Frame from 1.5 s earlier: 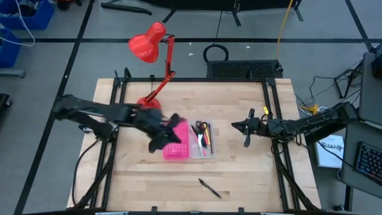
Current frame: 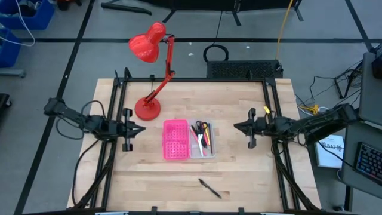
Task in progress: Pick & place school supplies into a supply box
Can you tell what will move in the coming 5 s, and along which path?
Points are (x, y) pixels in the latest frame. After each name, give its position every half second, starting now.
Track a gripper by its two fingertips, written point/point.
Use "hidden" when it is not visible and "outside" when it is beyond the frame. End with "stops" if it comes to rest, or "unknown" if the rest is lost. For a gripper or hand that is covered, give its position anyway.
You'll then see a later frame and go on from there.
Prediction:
black pen: (209, 188) (209, 188) (209, 188) (209, 188) (209, 188) (209, 188) hidden hidden hidden (199, 136) (198, 137)
robot's left gripper: (145, 129)/(145, 129) (145, 129)/(145, 129) (150, 130)/(150, 131) (152, 134)/(152, 136) stops
robot's right gripper: (233, 126)/(233, 126) (237, 125)/(237, 125) (230, 128)/(230, 128) (219, 167)/(219, 167) (212, 196)/(215, 192) (211, 197)/(216, 189) (217, 188)/(219, 185) (214, 182)/(214, 181) (201, 148)/(202, 148) (201, 139)/(202, 138) (202, 138)/(204, 137)

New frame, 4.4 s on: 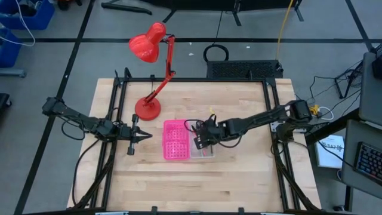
robot's left gripper: (153, 136)/(152, 137) (153, 136)/(152, 137) (153, 136)/(152, 137) (152, 132)/(152, 133) (151, 123)/(151, 123) (151, 125)/(151, 125) (152, 130)/(152, 130) (146, 128)/(146, 128) (150, 130)/(150, 130) (151, 124)/(151, 124) (151, 123)/(151, 123)
robot's right gripper: (201, 140)/(202, 140) (203, 138)/(204, 137) (200, 137)/(203, 136) (213, 130)/(213, 129) (239, 124)/(239, 123) (242, 130)/(242, 130) (240, 133)/(240, 133) (244, 132)/(244, 132) (242, 136)/(242, 136) (240, 127)/(240, 127) (240, 126)/(240, 126)

